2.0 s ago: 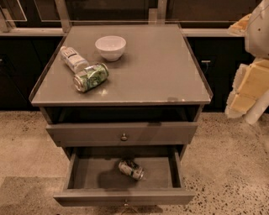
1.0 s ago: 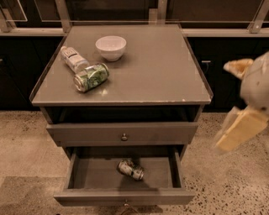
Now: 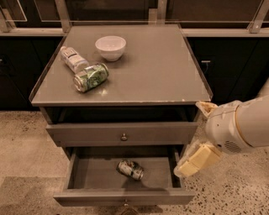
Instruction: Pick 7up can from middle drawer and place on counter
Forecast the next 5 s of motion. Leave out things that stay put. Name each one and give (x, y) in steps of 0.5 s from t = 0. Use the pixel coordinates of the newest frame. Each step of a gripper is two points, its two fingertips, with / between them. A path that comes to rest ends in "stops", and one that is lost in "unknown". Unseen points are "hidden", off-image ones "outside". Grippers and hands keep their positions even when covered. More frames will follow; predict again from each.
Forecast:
robot gripper: (177, 173)/(197, 103) (165, 187)/(189, 128) (148, 198)/(173, 150) (146, 195)/(174, 152) (144, 193)/(174, 154) (136, 189)/(166, 152) (134, 191)/(164, 156) (130, 196)/(159, 164) (127, 199)/(155, 170) (125, 195)/(153, 166) (123, 191)/(152, 161)

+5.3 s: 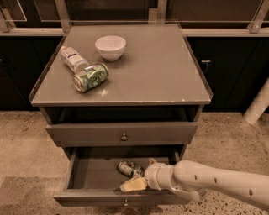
7up can: (131, 170) (131, 170) (131, 170) (131, 170) (131, 170) (131, 170) (130, 170) (128, 170) (128, 170) (129, 170) (137, 170)
robot gripper: (122, 189)/(150, 159) (119, 180)/(147, 153) (117, 177)/(144, 151) (115, 178)/(143, 151) (114, 178)/(142, 152) (113, 181)/(142, 154) (116, 178)/(138, 158) (120, 173)/(133, 161) (121, 172)/(132, 162) (122, 173)/(132, 162) (130, 172)/(140, 162)

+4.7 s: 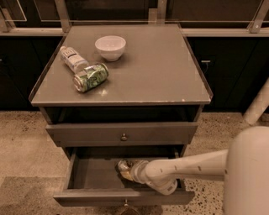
7up can: (129, 170) (141, 170) (155, 172) (167, 172) (173, 172) (174, 169) (177, 165) (189, 155) (192, 148) (196, 144) (187, 128)
robot gripper: (122, 173)/(132, 162) (134, 172)/(144, 162) (148, 173)/(158, 163) (160, 173)/(170, 164) (165, 172)/(176, 163) (166, 170)/(177, 161) (171, 167)/(181, 156) (182, 158)/(191, 143) (185, 152)/(195, 135) (187, 148)/(198, 130) (179, 134)/(188, 114)

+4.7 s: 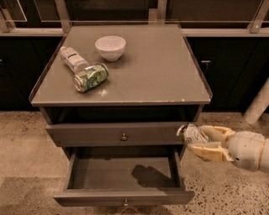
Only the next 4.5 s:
7up can: (197, 142) (182, 121) (167, 100) (157, 95) (156, 90) (151, 83) (145, 75) (141, 71) stops
robot gripper: (188, 147)/(199, 128) (174, 127)/(182, 106) (160, 108)/(165, 85) (150, 103)/(154, 80) (150, 98)/(152, 76) (144, 90)/(146, 70) (139, 82)/(140, 64) (136, 77)/(136, 60) stops

